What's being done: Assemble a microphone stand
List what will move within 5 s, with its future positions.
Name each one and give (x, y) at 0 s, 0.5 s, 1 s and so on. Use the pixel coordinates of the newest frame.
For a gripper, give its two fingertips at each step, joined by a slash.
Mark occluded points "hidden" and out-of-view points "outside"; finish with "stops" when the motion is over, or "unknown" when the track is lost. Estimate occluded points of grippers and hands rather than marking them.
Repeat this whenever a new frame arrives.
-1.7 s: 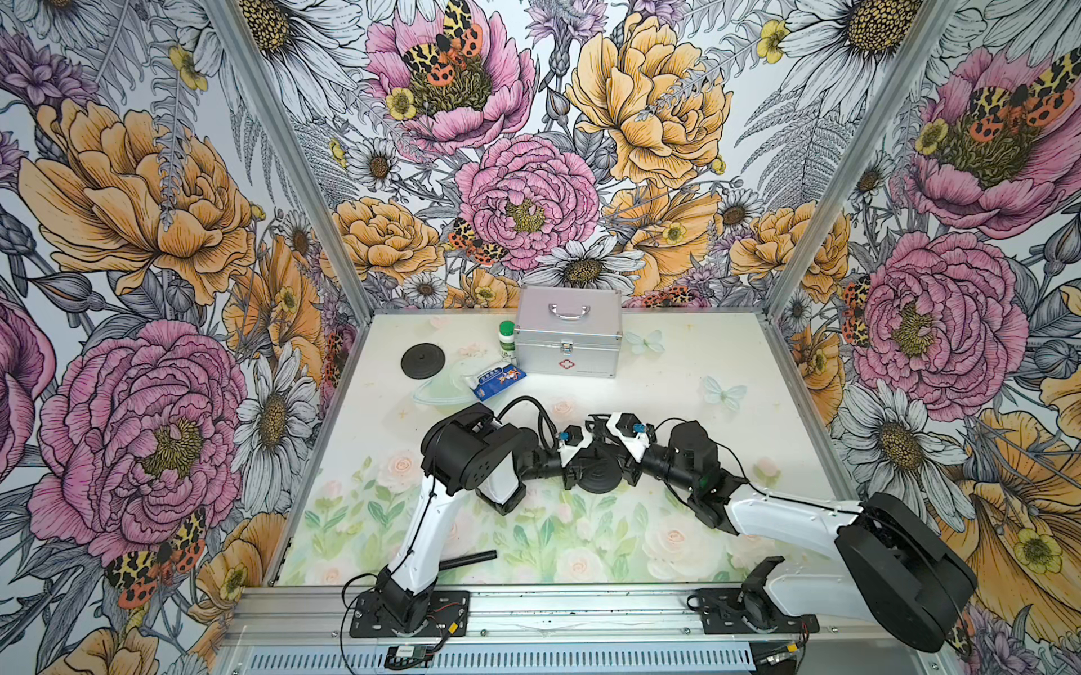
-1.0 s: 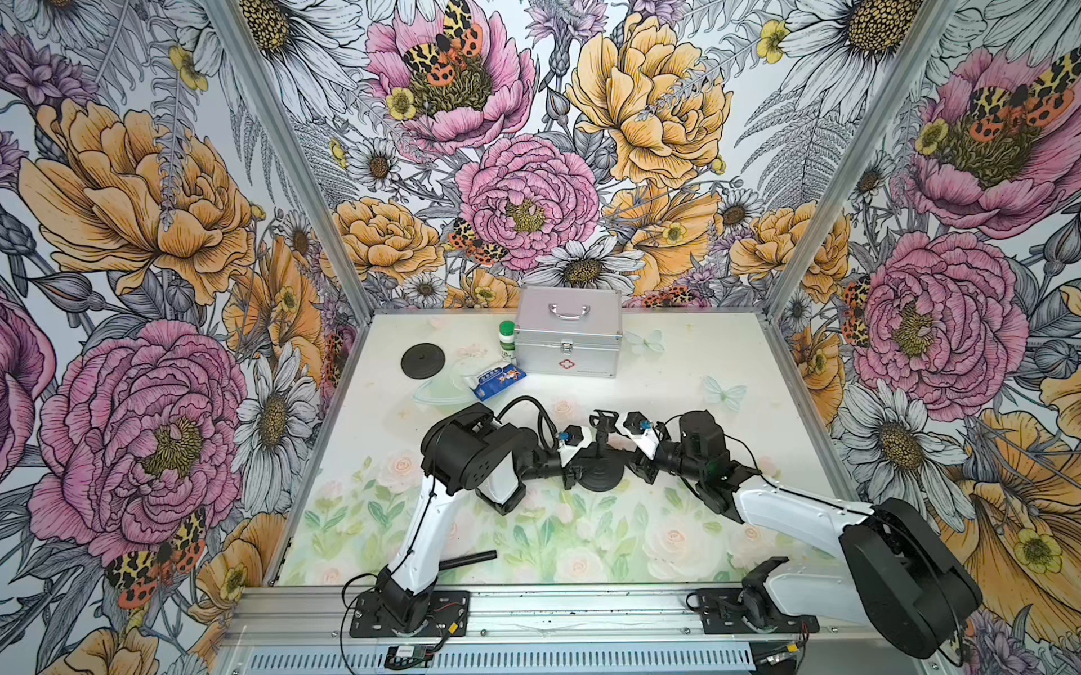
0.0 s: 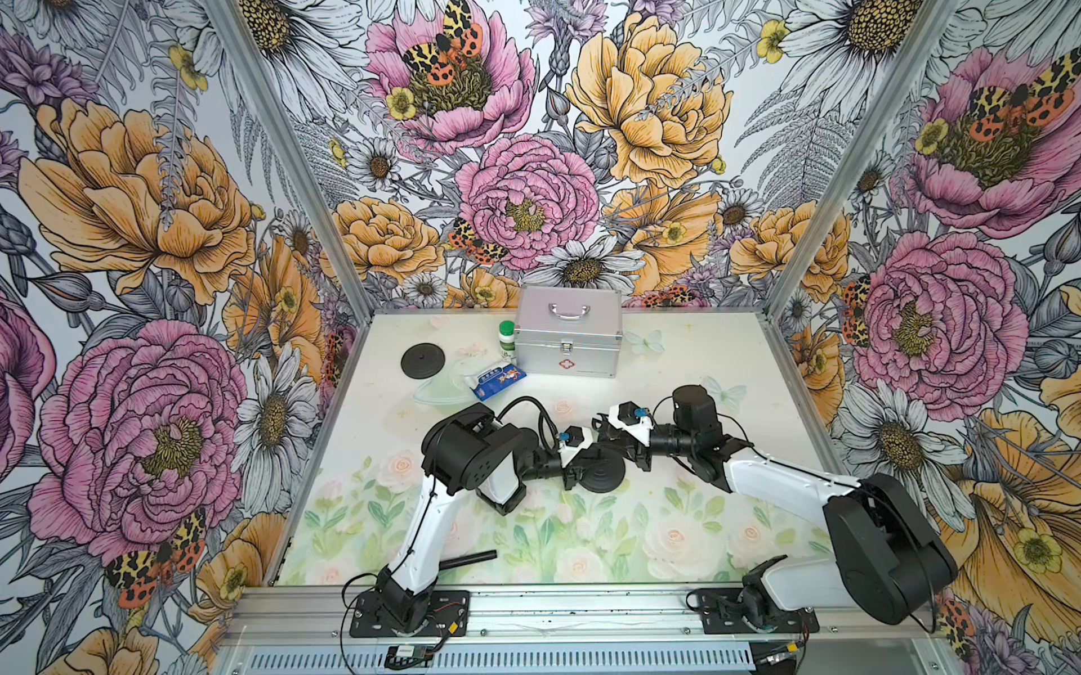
black round stand base: (598, 467) (598, 467) (621, 450) (641, 403) (649, 344) (640, 343) stops
black pole with microphone clip: (601, 435) (603, 433) (626, 417) (648, 371) (659, 312) (649, 310) stops
robot's left gripper: (607, 452)/(610, 463) (607, 452)/(610, 462) (602, 457)/(607, 473) (596, 457)/(602, 473) (583, 437)/(592, 450) (567, 419)/(577, 428) (586, 409)/(599, 421) (558, 398)/(577, 409) (465, 351)/(509, 347) (440, 343)/(474, 323) (429, 358)/(463, 339)
robot's right gripper: (597, 442)/(599, 433) (598, 433)/(605, 426) (611, 423)/(620, 417) (662, 366)/(671, 363) (653, 302)/(661, 299) (641, 306)/(654, 300) (653, 330)/(672, 322) (662, 375)/(700, 364) (705, 359)/(748, 369) (672, 387)/(712, 394) (683, 398)/(725, 407)

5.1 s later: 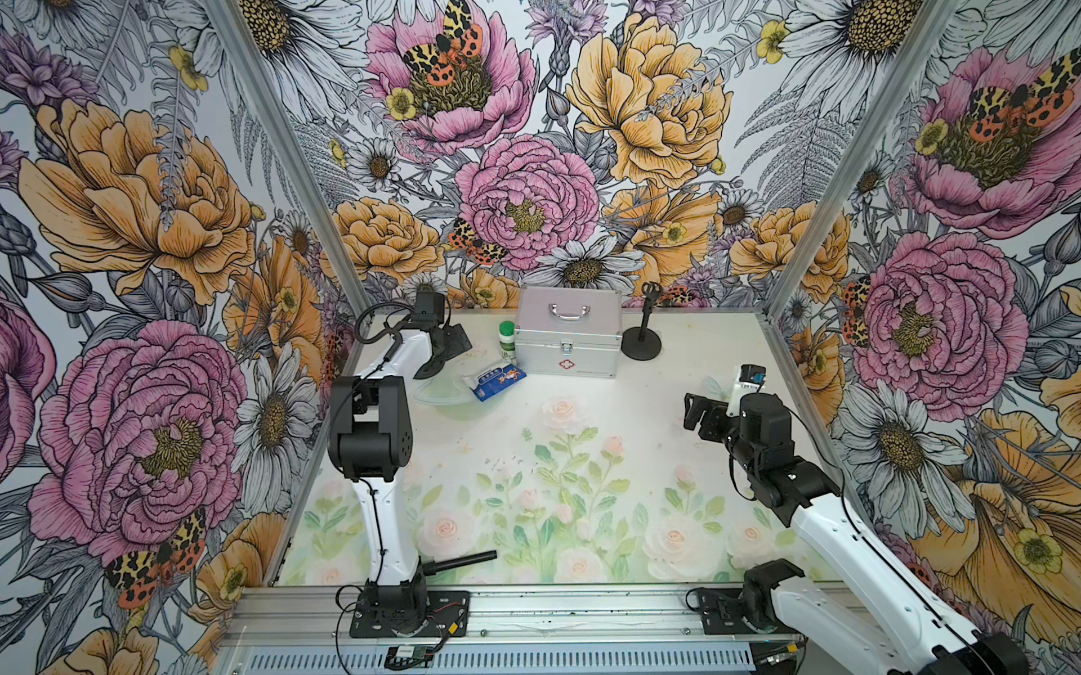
black round stand base: (422, 359) (422, 359) (422, 359) (422, 359) (422, 359) (422, 359) (422, 359) (422, 359) (422, 359) (423, 369) (444, 412)
robot's left gripper: (427, 361)/(460, 343) (415, 347)/(450, 336) (416, 356)/(451, 348) (419, 352)/(453, 344) (432, 353)/(466, 346) (431, 353)/(465, 346) (427, 355)/(462, 347) (420, 350)/(455, 342) (423, 355)/(457, 347) (422, 362)/(457, 352) (444, 406)/(482, 396)

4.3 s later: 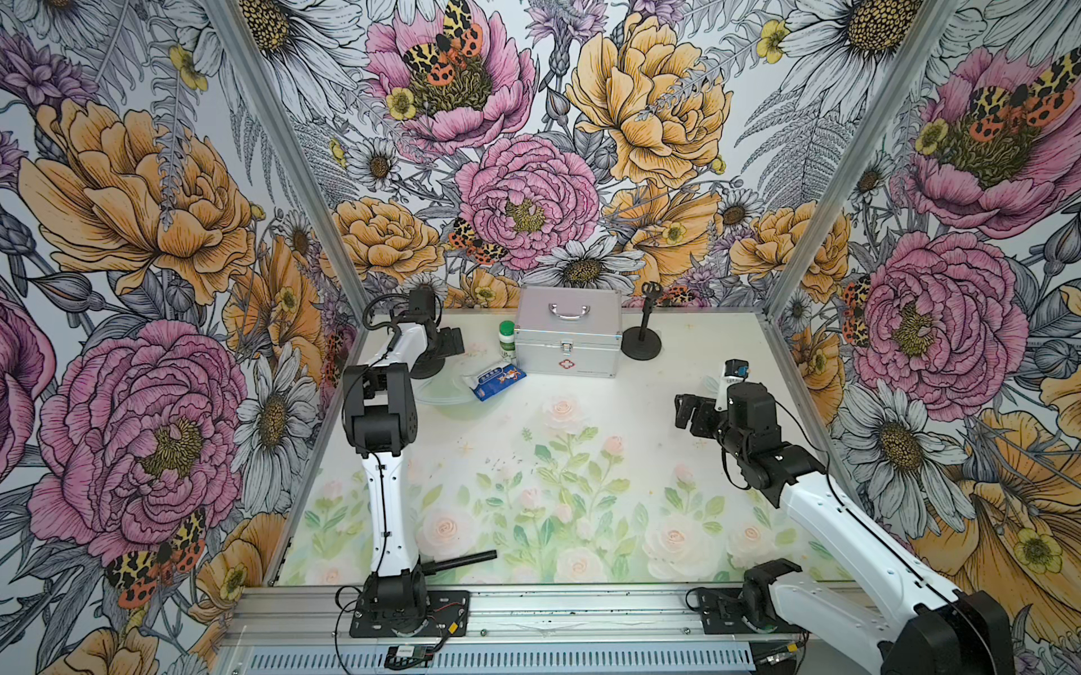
black round stand base: (422, 359) (426, 388) (460, 438) (461, 449) (461, 449) (461, 449) (461, 449) (462, 449) (470, 451) (513, 461) (570, 475)
robot's left gripper: (422, 356)/(457, 348) (426, 383)/(462, 372) (463, 445)/(503, 434) (564, 467)/(604, 478) (477, 431)/(518, 426) (461, 450)/(502, 447) (459, 442)/(500, 440) (462, 443)/(503, 441) (470, 448)/(510, 448) (518, 453)/(557, 456) (584, 477)/(622, 487)
robot's right gripper: (677, 398)/(720, 405) (672, 398)/(715, 403) (663, 388)/(704, 394) (665, 381)/(706, 389) (667, 379)/(708, 387) (669, 373)/(710, 381) (668, 373)/(709, 381) (669, 371)/(710, 379) (670, 372)/(712, 380) (671, 372)/(713, 380) (681, 374)/(725, 384)

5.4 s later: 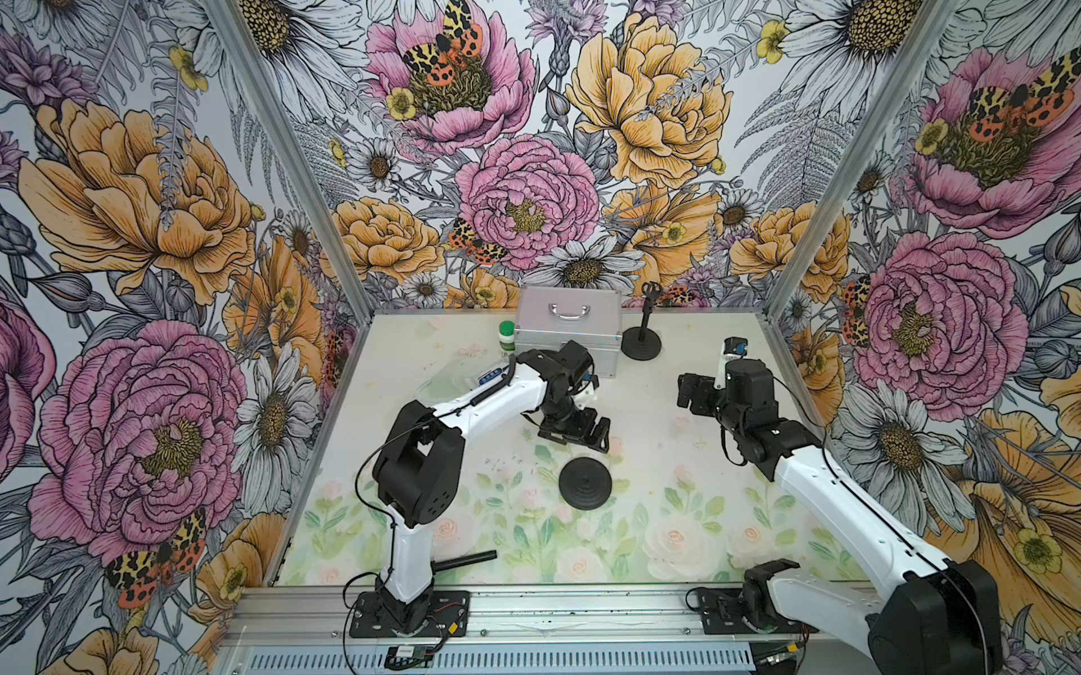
black pole with microphone clip: (446, 564) (446, 564) (446, 564) (446, 564) (445, 561) (443, 542) (462, 496) (535, 422) (574, 365) (569, 372) (561, 387)
robot's left gripper: (568, 442)/(606, 450) (434, 393)/(473, 375) (407, 414)/(441, 384) (395, 429)/(428, 397) (394, 428)/(427, 397) (393, 428)/(426, 397) (400, 416)/(433, 388) (429, 394)/(462, 372) (499, 378)/(533, 372) (549, 372)/(579, 376) (556, 364)/(565, 363)
robot's right gripper: (679, 379)/(720, 385) (566, 478)/(579, 447) (480, 552)/(471, 517) (460, 555)/(449, 523) (474, 563)/(458, 532) (467, 534)/(465, 529) (485, 502)/(485, 496) (553, 439)/(556, 435) (582, 389)/(587, 387) (568, 393)/(572, 390) (562, 401)/(566, 398)

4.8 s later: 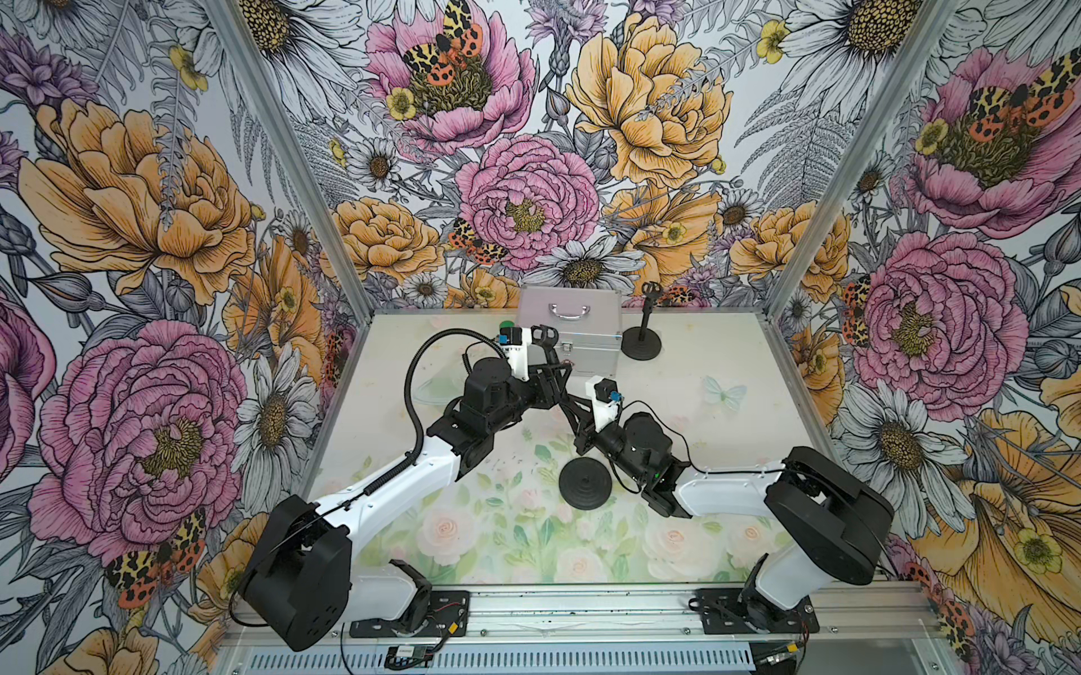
black pole with microphone clip: (561, 385) (563, 391) (576, 403) (589, 415) (595, 423) (596, 423) (593, 430) (588, 441) stops
robot's left gripper: (549, 366)/(569, 366) (557, 367)/(565, 368) (580, 379)/(586, 384) (601, 409)/(605, 416) (606, 414)/(610, 423) (606, 417)/(608, 427) (594, 432)/(603, 463) (595, 432)/(601, 453) (592, 449)/(596, 462) (593, 456)/(596, 465) (592, 461)/(595, 469)
robot's right gripper: (562, 400)/(567, 397) (563, 405)/(570, 399) (586, 418)/(595, 399) (597, 416)/(600, 395) (598, 416)/(602, 398) (593, 414)/(594, 407) (597, 422)/(601, 416) (586, 434)/(590, 427) (587, 437)/(590, 430) (585, 442)/(589, 435) (583, 446)/(587, 439)

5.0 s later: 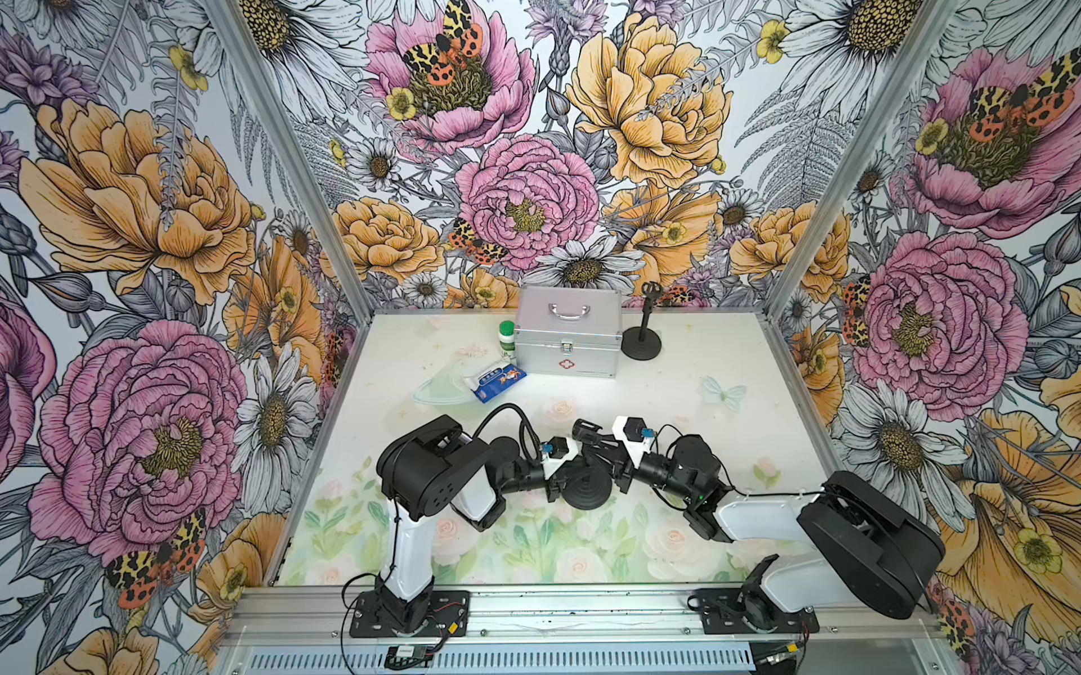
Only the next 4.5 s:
robot's right gripper: (583, 447)/(588, 439) (582, 476)/(584, 455) (584, 465)/(584, 447) (582, 453)/(587, 445) (587, 451)/(592, 433) (582, 448)/(581, 443) (579, 441)/(586, 434) (585, 447)/(588, 429) (578, 448)/(578, 440) (577, 449)/(584, 440)

